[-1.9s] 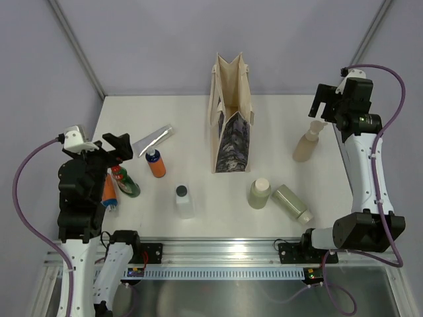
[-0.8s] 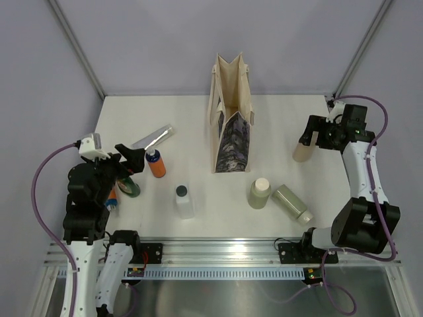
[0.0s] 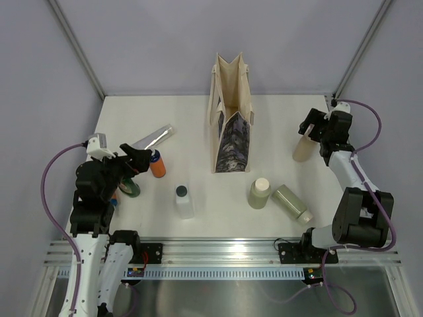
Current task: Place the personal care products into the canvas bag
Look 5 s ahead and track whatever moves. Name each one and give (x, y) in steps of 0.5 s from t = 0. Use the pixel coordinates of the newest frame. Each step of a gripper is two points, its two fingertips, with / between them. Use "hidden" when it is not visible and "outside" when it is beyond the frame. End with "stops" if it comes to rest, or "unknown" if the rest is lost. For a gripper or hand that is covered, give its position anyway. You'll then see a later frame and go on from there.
beige pump bottle: (308, 141) (307, 142) (305, 145) (300, 120) (279, 75) (249, 69) (233, 94) (233, 103) stops
robot's left gripper: (130, 156)/(150, 150) (131, 156)/(151, 149) (132, 155)/(151, 149) (132, 156)/(151, 150) (132, 156)/(152, 150) (131, 156)/(150, 149) (134, 156)/(154, 151) (154, 152)/(168, 154) (163, 175)/(179, 174) (170, 188)/(192, 190) (173, 192)/(192, 190)
robot's right gripper: (301, 125)/(321, 132) (300, 128)/(317, 133) (303, 130)/(315, 133) (297, 107)/(308, 108) (277, 41)/(289, 37) (225, 46)/(235, 40) (221, 77)/(230, 71) (222, 97)/(230, 91) (217, 92)/(231, 81) (248, 69)/(264, 56) (251, 107)/(264, 97)

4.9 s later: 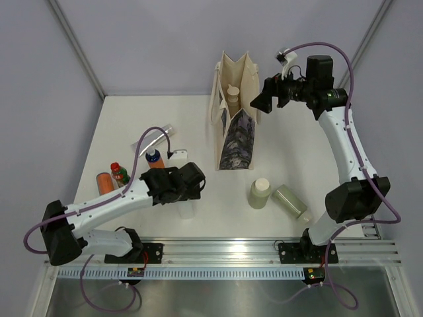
clear bottle with dark cap: (184, 202) (184, 195) (187, 142) (210, 89) (222, 92) hidden hidden hidden hidden hidden hidden
robot's left gripper: (172, 193)/(194, 191) (177, 185)/(189, 185) (170, 133)/(182, 129) (196, 71)/(207, 66) (216, 85)/(227, 81) (225, 97)/(239, 94) (221, 89)/(243, 87) (166, 95)/(193, 98) (156, 160)/(178, 159) (176, 166)/(196, 166) (186, 174)/(203, 177)
robot's right gripper: (251, 103)/(265, 93) (257, 110)/(270, 100) (259, 113)/(271, 102) (259, 120)/(270, 110) (262, 123)/(273, 113) (262, 144)/(268, 130) (259, 191)/(258, 170) (259, 193)/(259, 170) (259, 189)/(262, 167) (259, 193)/(263, 171) (260, 189)/(267, 168)

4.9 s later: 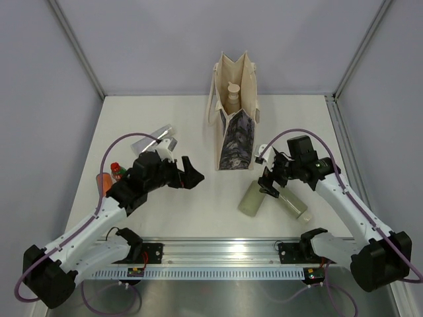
olive bottle with cream cap: (254, 195) (254, 195) (254, 195) (254, 195) (238, 178) (225, 106) (231, 90) (230, 100) hidden hidden hidden
robot's left gripper: (186, 174)/(203, 176) (184, 178)/(201, 181) (176, 183)/(194, 185) (173, 185)/(191, 187) (172, 185)/(191, 187) (172, 183)/(191, 185) (171, 183)/(190, 184) (170, 183)/(189, 184) (167, 187)/(186, 185) (157, 193)/(177, 186) (149, 188)/(171, 182)
robot's right gripper: (260, 190)/(267, 169) (268, 207)/(258, 184) (257, 210)/(241, 194) (252, 205)/(242, 191) (234, 194)/(228, 178) (210, 120)/(216, 103) (217, 78)/(233, 76) (218, 106)/(232, 105) (213, 111)/(229, 108) (213, 109)/(228, 104) (227, 118)/(233, 97)

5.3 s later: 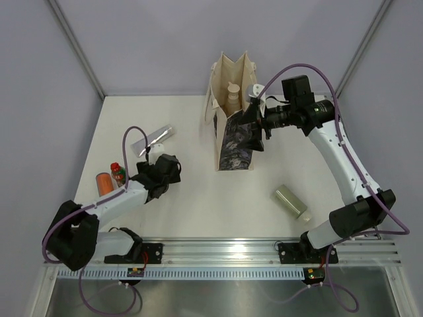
orange bottle with blue top: hidden hidden hidden (172, 132) (188, 89) (217, 73) (229, 92) (234, 100) hidden hidden hidden
robot's left gripper: (149, 178)/(171, 173) (148, 163)/(164, 159) (151, 161)/(164, 158) (167, 156)/(179, 154) (182, 112)/(192, 109) (217, 77)/(226, 73) (226, 91)/(237, 91) (229, 102)/(243, 105) (230, 100)/(248, 104) (196, 88)/(218, 93) (163, 146)/(185, 149)
robot's right gripper: (237, 146)/(239, 123) (250, 148)/(254, 128) (249, 148)/(253, 128) (249, 147)/(252, 128) (250, 135)/(255, 116) (262, 125)/(271, 109) (264, 133)/(275, 118) (264, 131)/(274, 118) (266, 137)/(277, 123) (281, 175)/(294, 160) (285, 208)/(299, 192)

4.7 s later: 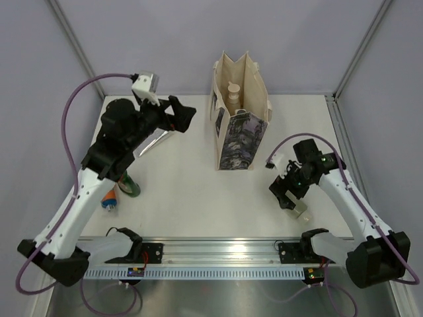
olive bottle with cream cap: (292, 203) (293, 203) (289, 197) (278, 165) (259, 112) (246, 90) (244, 101) hidden hidden hidden hidden
robot's left gripper: (172, 102)/(196, 108) (160, 157)/(181, 158) (158, 161)/(179, 159) (159, 163)/(179, 160) (159, 165)/(179, 161) (157, 168)/(178, 164) (157, 168)/(178, 164) (154, 173)/(175, 168) (151, 176)/(173, 171) (132, 194)/(153, 181) (115, 188)/(133, 173)
robot's right gripper: (282, 206)/(293, 189) (283, 209)/(296, 194) (282, 210)/(293, 198) (266, 184)/(275, 171) (243, 100)/(256, 89) (231, 82)/(247, 80) (227, 107)/(241, 106) (225, 113)/(238, 109) (222, 103)/(237, 97) (232, 101)/(245, 82) (236, 124)/(243, 106)

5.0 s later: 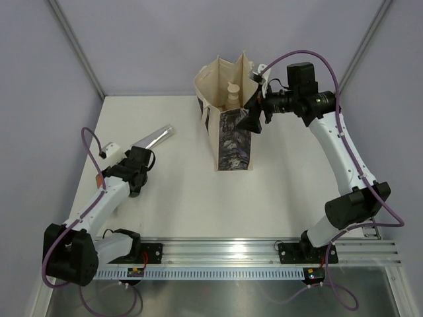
green soap bottle with red cap: (126, 182) (152, 172) (180, 170) (188, 174) (184, 170) (181, 164) (177, 159) (178, 161) (184, 128) (209, 98) (227, 90)
robot's left gripper: (115, 185)/(131, 171) (131, 169)/(142, 164) (176, 165)/(184, 168) (188, 166)/(191, 172) (188, 160)/(190, 167) (185, 151)/(188, 158) (179, 142)/(183, 148) (154, 126)/(170, 137) (125, 131)/(149, 135) (120, 151)/(145, 147) (113, 166)/(138, 158)
robot's right gripper: (237, 126)/(244, 107) (243, 139)/(244, 117) (218, 174)/(209, 149) (197, 182)/(199, 162) (187, 184)/(187, 169) (180, 179)/(180, 168) (175, 170)/(173, 165) (178, 175)/(177, 169) (180, 147)/(180, 141) (208, 81)/(216, 78) (224, 100)/(232, 97)

